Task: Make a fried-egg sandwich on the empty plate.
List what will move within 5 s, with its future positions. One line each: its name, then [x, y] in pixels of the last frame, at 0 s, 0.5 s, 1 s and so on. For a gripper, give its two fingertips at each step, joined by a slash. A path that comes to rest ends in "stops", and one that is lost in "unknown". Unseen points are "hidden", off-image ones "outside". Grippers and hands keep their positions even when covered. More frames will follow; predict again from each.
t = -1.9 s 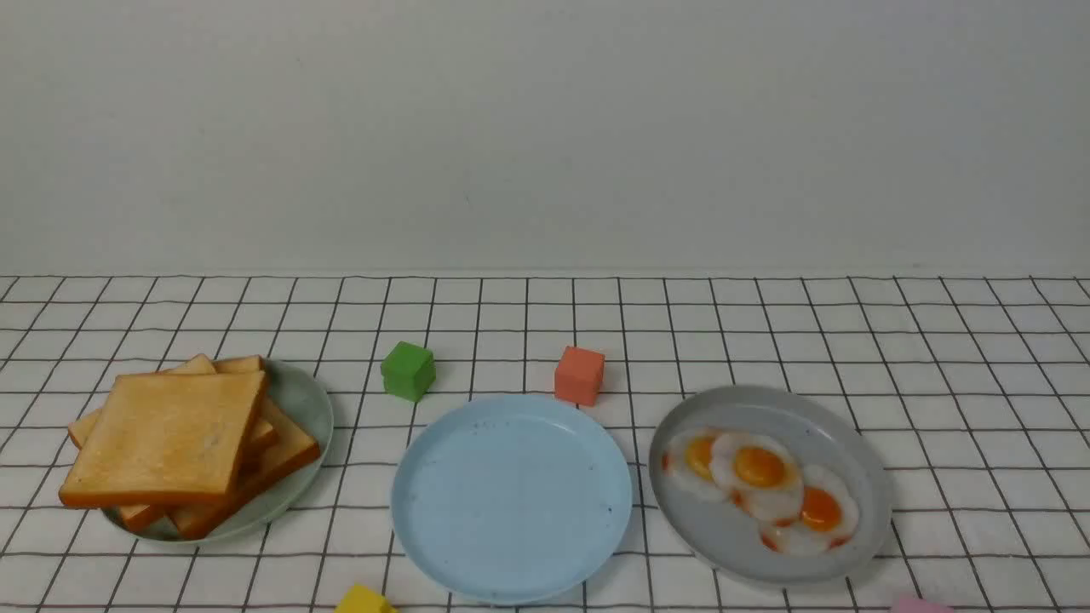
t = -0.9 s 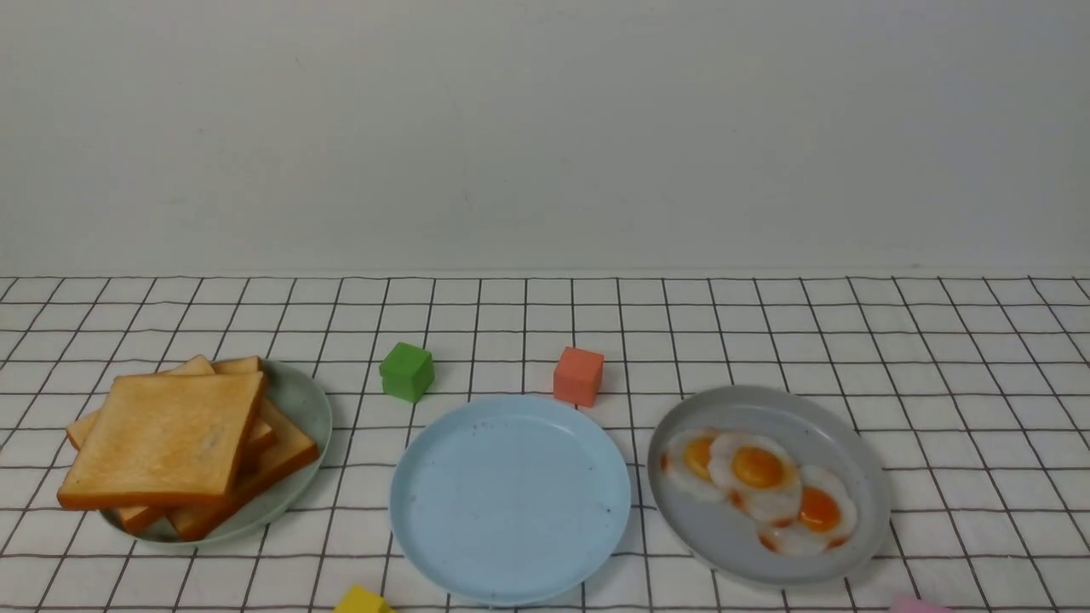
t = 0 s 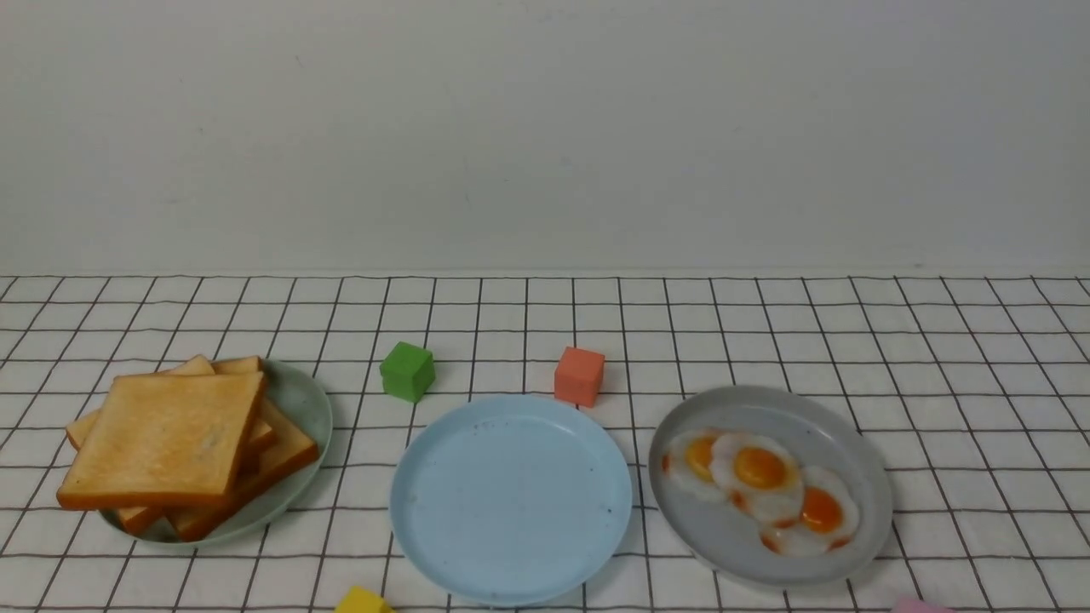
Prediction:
toast slice: [165, 438] [165, 438] [165, 438] [165, 438] [165, 438] [166, 439] [167, 439] [160, 419] [264, 378] [514, 470] [494, 484]
robot's left gripper: outside outside [53, 438]/[100, 419] [4, 430]/[47, 406] [23, 456]/[88, 421] [77, 468]/[125, 443] [89, 470]/[120, 454] [78, 444]/[107, 429] [181, 397]/[205, 384] [441, 474]/[464, 465] [419, 496]/[450, 483]
robot's right gripper: outside outside [964, 364]/[1003, 368] [743, 478]/[772, 465] [749, 485]/[785, 444] [695, 477]/[725, 432] [684, 419]/[715, 378] [864, 434]/[906, 394] [858, 482]/[887, 429] [856, 479]/[886, 426] [846, 459]/[878, 410]

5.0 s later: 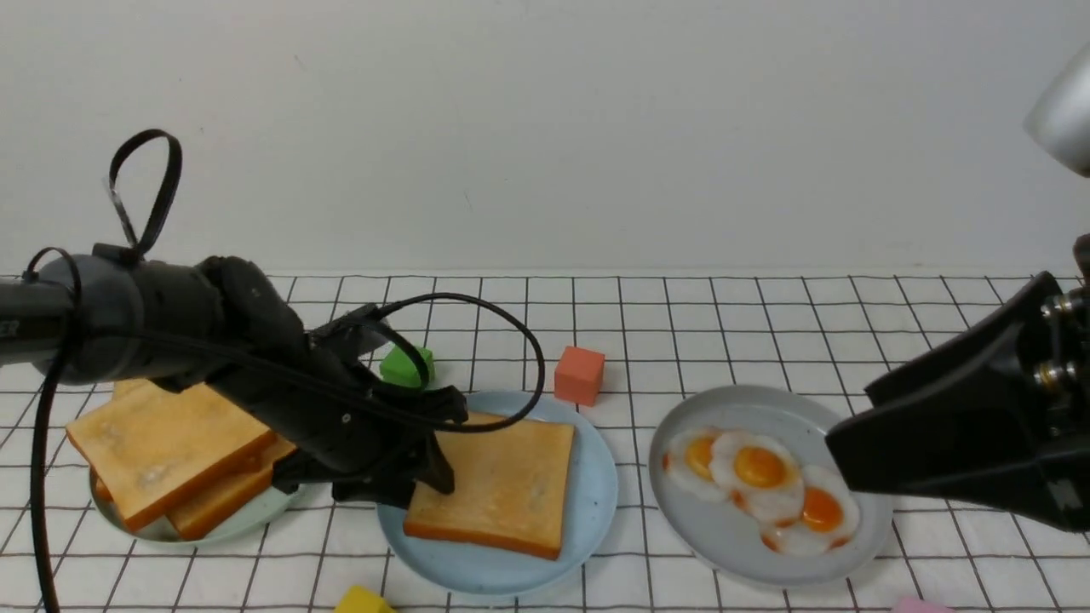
fried egg: [758, 475] [758, 475] [758, 475] [756, 476] [752, 468] [777, 415] [489, 393] [482, 485] stops
robot's left gripper: [419, 496]/[450, 483] [325, 411]/[400, 414] [307, 421]/[307, 421] [285, 427]/[285, 427] [286, 428]/[286, 428] [277, 433]/[277, 433] [62, 472]/[62, 472] outside [74, 376]/[78, 377] outside [5, 436]/[28, 417]
robot's right gripper: [846, 459]/[878, 410] [811, 432]/[861, 412] [807, 407]/[847, 411] [771, 442]/[806, 442] [767, 460]/[774, 460] [802, 396]/[804, 396] [524, 359]/[526, 359] [499, 439]/[511, 434] [567, 308]/[611, 274] [795, 307]/[825, 239] [922, 396]/[923, 393]

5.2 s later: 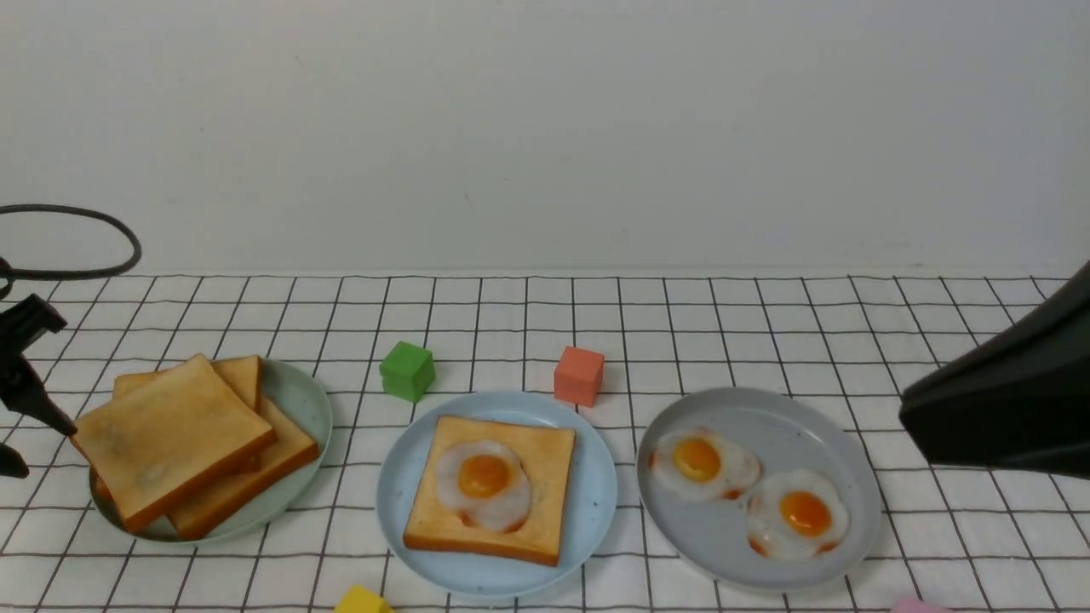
toast slice: [170, 439] [170, 439] [174, 444] [303, 358] [490, 465] [490, 473] stops
robot's left gripper: [18, 462]/[63, 425] [83, 458]/[115, 431] [91, 437]/[102, 429] [232, 322]/[238, 319] [439, 412]/[445, 410] [443, 424]/[448, 422] [431, 421]/[459, 415] [425, 350]/[446, 348] outside outside outside
robot's right gripper: [922, 430]/[924, 418] [930, 456]/[933, 434] [935, 470]/[938, 442] [935, 481]/[939, 445] [931, 488]/[936, 444] [931, 495]/[937, 442] [933, 480]/[936, 458] outside outside outside outside

